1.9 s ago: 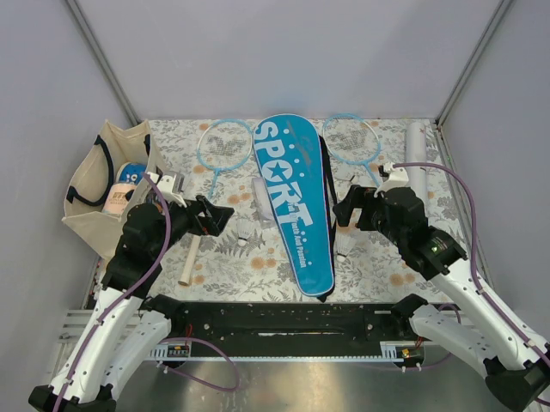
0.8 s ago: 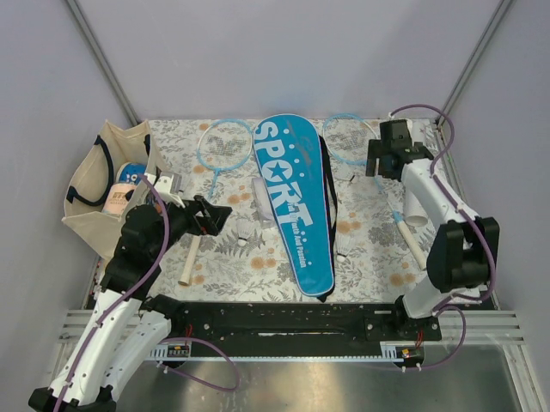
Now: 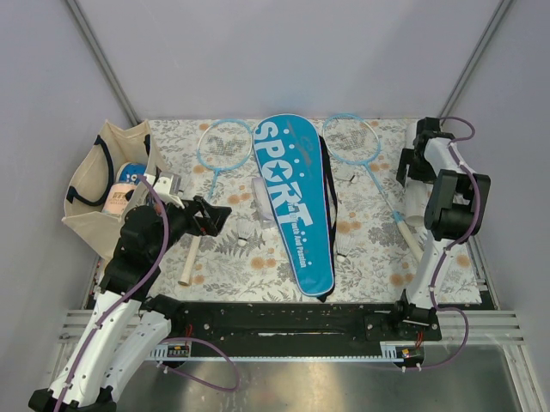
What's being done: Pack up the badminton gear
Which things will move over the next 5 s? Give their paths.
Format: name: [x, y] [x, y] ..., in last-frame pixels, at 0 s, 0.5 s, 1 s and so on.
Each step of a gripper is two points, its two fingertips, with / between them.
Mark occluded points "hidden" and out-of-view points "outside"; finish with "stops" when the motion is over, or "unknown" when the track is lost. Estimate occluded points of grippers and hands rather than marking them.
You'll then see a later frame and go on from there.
white shuttlecock tube: [416, 173] [416, 173] [415, 176] [414, 178] [414, 178] [419, 151] [338, 167] [282, 186] [262, 201] [259, 208] [251, 211]
robot's left gripper: [204, 202]/[230, 207] [203, 202]/[229, 206] [202, 202]/[228, 207] [202, 202]/[228, 207] [202, 202]/[228, 207] [201, 202]/[227, 207] [218, 202]/[239, 208] [246, 188]/[257, 198] [264, 196]/[270, 204] [267, 202]/[271, 206] [255, 204]/[265, 213]
robot's right gripper: [405, 186]/[432, 190] [403, 188]/[426, 191] [404, 190]/[425, 193] [403, 197]/[428, 199] [406, 197]/[426, 198] [403, 175]/[423, 181] [319, 200]/[334, 201] [268, 228]/[276, 223] [252, 243]/[258, 237] [249, 245]/[258, 238] [266, 239]/[282, 228]

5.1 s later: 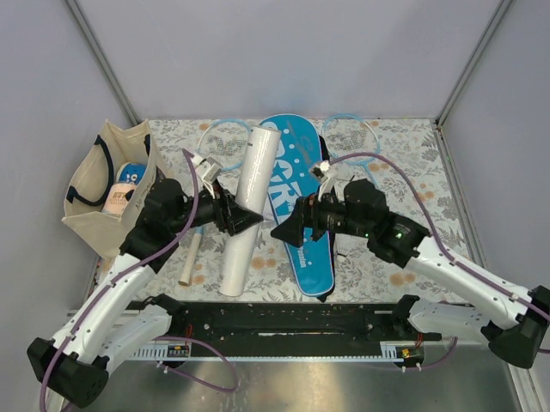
white shuttlecock tube: [249, 211] [243, 231] [242, 235] [242, 236] [243, 237] [240, 234] [222, 220] [213, 216] [213, 216] [215, 218] [218, 219]
white shuttlecock: [343, 247] [343, 247] [343, 247] [343, 247] [343, 247] [343, 247] [343, 247] [343, 247] [343, 247] [343, 243] [342, 231]
robot's left gripper: [252, 206]/[262, 216] [244, 230]/[255, 246] [244, 231]/[254, 249] [244, 231]/[254, 249] [245, 231]/[255, 249] [244, 231]/[254, 250] [217, 213]/[235, 226] [205, 209]/[225, 221] [207, 210]/[226, 222] [211, 212]/[230, 225] [213, 213]/[231, 226]
robot's right gripper: [272, 232]/[288, 221] [299, 187]/[311, 175] [280, 190]/[290, 180] [277, 188]/[283, 180] [284, 182]/[284, 182] [305, 164]/[305, 164] [343, 195]/[344, 195] [360, 219]/[362, 219] [345, 218]/[360, 219] [333, 234]/[348, 233] [340, 240]/[342, 239]

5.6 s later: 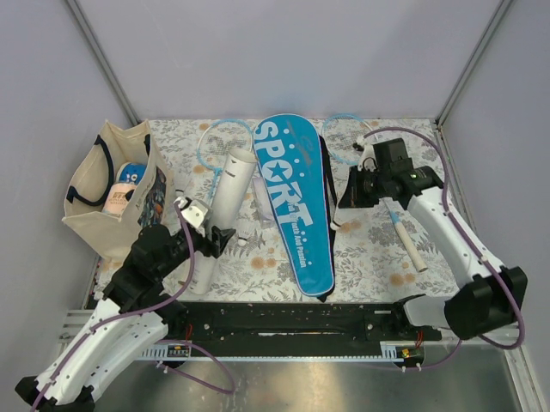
white shuttlecock tube: [222, 221] [234, 228] [242, 232] [243, 234] [244, 235] [245, 235] [244, 232] stops
white shuttlecock: [341, 217] [315, 180] [298, 160] hidden hidden hidden hidden hidden hidden hidden hidden
white shuttlecock: [345, 176] [345, 176] [345, 176] hidden hidden hidden hidden hidden [346, 176] [349, 174] [343, 161]
robot's left gripper: [218, 215]/[235, 228] [229, 222]/[244, 238] [241, 226]/[252, 245] [243, 227]/[254, 247] [244, 231]/[253, 251] [243, 232]/[252, 252] [242, 227]/[252, 248] stops
robot's right gripper: [340, 206]/[340, 206] [309, 158]/[309, 158] [293, 165]/[293, 165] [281, 191]/[281, 191] [274, 200]/[275, 200] [280, 193]/[289, 190] [319, 161]/[332, 162] [341, 169]/[359, 174] [335, 161]/[352, 166] [352, 173]/[357, 174] [364, 168]/[364, 168]

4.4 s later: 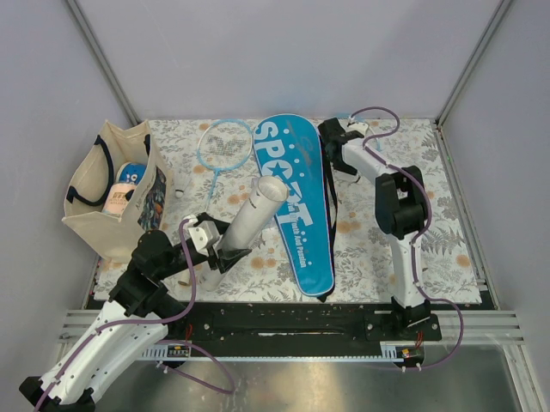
white shuttlecock tube: [244, 230] [244, 230] [243, 230] [244, 232] [245, 232] [246, 232] [246, 233] [245, 233] [243, 230] [219, 218] [209, 216]
white shuttlecock: [350, 176] [344, 163] [339, 150] [309, 164] [299, 194] [288, 198] hidden hidden [282, 200] [246, 178] [223, 172]
robot's left gripper: [241, 227]/[251, 248] [241, 226]/[252, 247] [240, 225]/[251, 246] [241, 224]/[251, 245] [242, 224]/[252, 245] [241, 225]/[250, 247] [239, 226]/[249, 248] [239, 227]/[248, 248] [237, 226]/[247, 247] [215, 209]/[232, 227] [205, 209]/[224, 226]
robot's right gripper: [349, 170]/[356, 172] [363, 169]/[363, 169] [342, 152]/[342, 152] [315, 162]/[315, 162] [304, 191]/[304, 191] [284, 201]/[284, 201] [279, 204]/[279, 204] [276, 202]/[285, 201] [292, 184]/[305, 182] [291, 181]/[303, 180] [258, 190]/[270, 192]

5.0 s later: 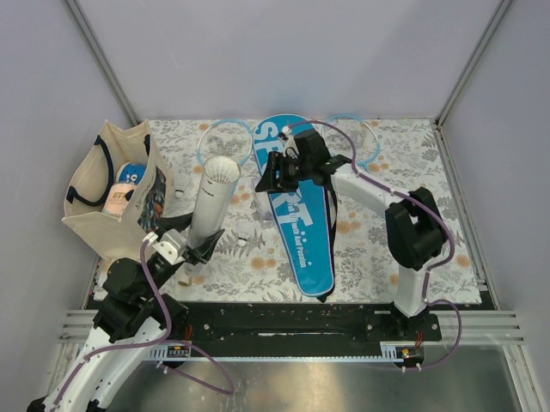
white shuttlecock tube: [209, 215] [207, 216] [208, 216] [210, 217] [214, 220] [223, 225] [233, 228] [237, 229] [238, 229] [238, 229] [238, 223]
white shuttlecock: [244, 233] [244, 233] [244, 233] [248, 225] [267, 186] [300, 155] [297, 158] [278, 177] [270, 184] [269, 184] hidden
robot's left gripper: [204, 209]/[224, 227] [203, 213]/[223, 229] [203, 214]/[222, 229] [206, 214]/[225, 229] [209, 217]/[227, 232] [217, 220]/[234, 235] [228, 224]/[242, 242] [233, 223]/[246, 242] [234, 225]/[246, 244] [233, 225]/[246, 244] [235, 221]/[249, 239]
robot's right gripper: [256, 190]/[268, 192] [243, 209]/[255, 209] [237, 219]/[249, 218] [244, 224]/[244, 224] [271, 175]/[271, 175] [308, 152]/[308, 152] [303, 153]/[303, 153] [279, 180]/[279, 180] [269, 193]/[269, 193] [269, 188]/[279, 185] [295, 191]/[305, 180]

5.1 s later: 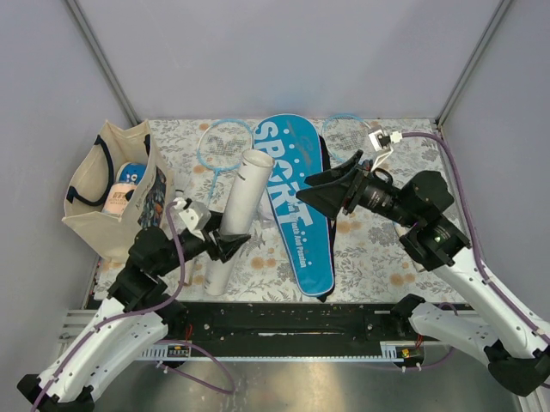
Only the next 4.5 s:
white shuttlecock tube: [238, 221] [240, 219] [242, 217] [251, 214] [285, 210] [310, 210] [315, 215] stops
robot's left gripper: [237, 217]/[250, 234] [247, 208]/[257, 223] [248, 211]/[258, 225] [243, 213]/[259, 234] [210, 194]/[240, 204] [190, 168]/[216, 175] [191, 160]/[212, 165] [180, 166]/[200, 171] [181, 174]/[199, 180] [186, 185]/[191, 187]
robot's right gripper: [296, 191]/[304, 178] [247, 200]/[256, 189] [231, 200]/[238, 191] [240, 188]/[247, 183] [288, 172]/[297, 170] [300, 197]/[311, 191] [304, 200]/[316, 193] stops

